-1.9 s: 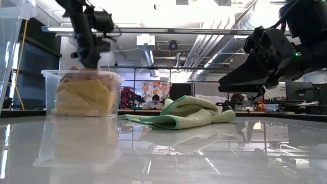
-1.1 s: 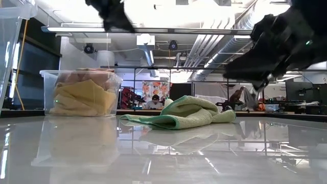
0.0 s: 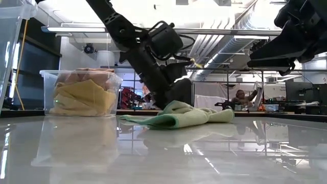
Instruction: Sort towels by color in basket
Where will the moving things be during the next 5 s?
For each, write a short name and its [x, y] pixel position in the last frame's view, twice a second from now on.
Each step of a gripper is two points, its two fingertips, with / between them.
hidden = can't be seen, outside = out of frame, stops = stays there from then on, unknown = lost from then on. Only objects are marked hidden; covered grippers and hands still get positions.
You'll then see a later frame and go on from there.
pale green towel: [180, 116] [190, 112] [200, 109] [211, 106] [210, 110] [209, 114] [207, 117] [201, 116] [204, 112] [213, 106] [223, 100]
robot's left gripper: [175, 120]/[184, 122] [193, 107]/[194, 108] [219, 26]/[219, 26] [187, 73]/[190, 73] [155, 76]/[159, 78] [180, 61]/[184, 62] [178, 103]/[181, 104] [183, 123]/[186, 124] [189, 121]/[192, 122] [215, 98]/[217, 98] [194, 62]/[194, 62]
robot's right gripper: [250, 57]/[248, 63] [254, 43]/[249, 51] outside/[247, 1] [216, 34]/[213, 40] [196, 82]/[196, 84] [201, 98]/[200, 101] [255, 61]/[232, 70] [254, 133]/[236, 128] [230, 81]/[229, 81] [219, 76]/[219, 77] [226, 118]/[226, 118]

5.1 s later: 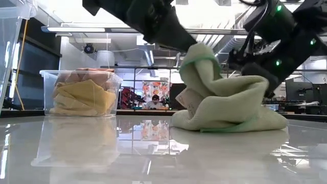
pale green towel: [225, 99] [229, 104] [234, 109] [233, 110] [231, 112] [225, 107] [218, 103] [216, 108] [212, 109] [203, 108] [197, 110]
robot's left gripper: [200, 53]/[201, 53] [209, 110]/[209, 110] [201, 101]/[201, 101] [208, 56]/[208, 56] [202, 125]/[202, 125] [204, 124]/[204, 124] [207, 122]/[207, 122] [208, 120]/[208, 120] [202, 77]/[202, 77] [213, 78]/[209, 87] [197, 112]/[198, 123]
robot's right gripper: [225, 114]/[225, 114] [229, 57]/[228, 57] [227, 103]/[226, 103] [225, 117]/[225, 118] [235, 78]/[231, 82] [293, 118]/[290, 119] [228, 85]/[226, 86] [227, 118]/[217, 116] [225, 127]/[225, 126] [206, 110]/[206, 110] [201, 108]/[201, 110]

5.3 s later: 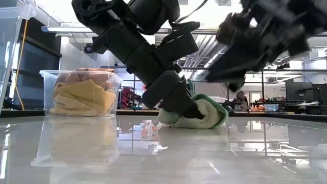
pale green towel: [194, 110] [197, 59] hidden hidden hidden hidden hidden hidden hidden hidden hidden
robot's left gripper: [192, 121]/[194, 128] [196, 53]/[196, 54] outside outside outside outside outside outside outside outside outside
robot's right gripper: [210, 73]/[208, 80] [228, 44]/[227, 48] [226, 53]/[225, 55] [220, 54]/[220, 56] [218, 53]/[218, 56] [219, 53]/[219, 56] [219, 53]/[219, 56] [219, 53]/[219, 56] [219, 53]/[219, 56] [218, 48]/[217, 51] outside/[155, 2]

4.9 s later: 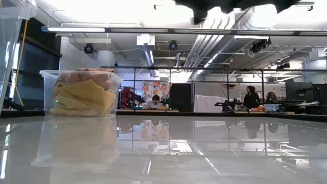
pale green towel: hidden hidden hidden [38, 64] [173, 83] [183, 86] [184, 87] [181, 89] [175, 89] [170, 89] [203, 88]
clear bin with lime green towel: [8, 59] [8, 59] [11, 62] [46, 74] [172, 75] [181, 79] [180, 80] [175, 82] [170, 82] [166, 83] [198, 85]
robot's left gripper: outside outside [1, 23]/outside [74, 44]/[73, 44] [173, 63]/[175, 62] [185, 63]/[189, 59] [135, 47]/[137, 45] [119, 55]/[122, 55] [93, 47]/[96, 48] [101, 72]/[104, 74] [144, 49]/[147, 46]
robot's right gripper: outside [149, 27]/[144, 31] [236, 39]/[226, 44] [266, 52]/[256, 57] [281, 26]/[272, 32] [246, 7]/[239, 14] [232, 56]/[229, 58] [263, 51]/[264, 50] [251, 46]/[247, 48] [220, 68]/[220, 69] [242, 50]/[243, 51]

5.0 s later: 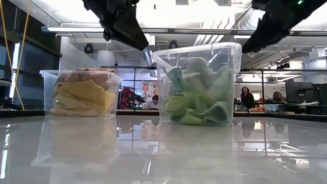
pale green towel: [203, 88] [204, 88] [212, 86] [224, 86] [236, 86] [246, 89] [248, 93] [248, 93] [248, 93] [234, 92] [234, 90]
clear bin with lime green towel: [198, 85] [199, 85] [211, 84] [228, 85] [245, 86] [255, 91] [254, 95] [252, 95] [252, 95] [238, 95] [241, 92]
robot's left gripper: [144, 49]/[147, 46] [144, 56]/[147, 55] [158, 59]/[162, 57] [162, 51]/[166, 49] [155, 51]/[158, 50] [155, 49]/[159, 48] [155, 50]/[159, 48] [149, 56]/[152, 55] stops
robot's right gripper: [242, 50]/[243, 51] outside/[223, 7] [202, 45]/[201, 50] [233, 65]/[232, 65] [259, 62]/[258, 62] [270, 74]/[269, 74] [274, 74]/[270, 73] [245, 51]/[246, 52] [222, 70]/[228, 69] [220, 81]/[223, 82] [248, 70]/[248, 70]

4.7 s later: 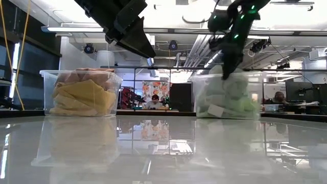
pale green towel: [224, 91] [240, 90] [241, 93] [242, 95] stops
clear bin with lime green towel: [228, 95] [249, 90] [249, 94] [248, 96] stops
robot's left gripper: [150, 56]/[154, 56] [150, 56]/[154, 56] [150, 56]/[154, 56] [150, 56]/[154, 56] [124, 60]/[127, 62] [126, 43]/[127, 42] [117, 30]/[118, 28] [105, 35]/[105, 32] [102, 44]/[101, 41] [93, 47]/[92, 44] [87, 47]/[86, 45]
robot's right gripper: [226, 79]/[227, 79] [254, 70]/[253, 70] [258, 72]/[256, 72] [257, 70]/[255, 70] [251, 32]/[247, 37] [257, 8]/[251, 16] [253, 28]/[252, 30] [268, 19]/[268, 19] [271, 34]/[271, 34] [265, 39]/[265, 39] [265, 41]/[265, 41]

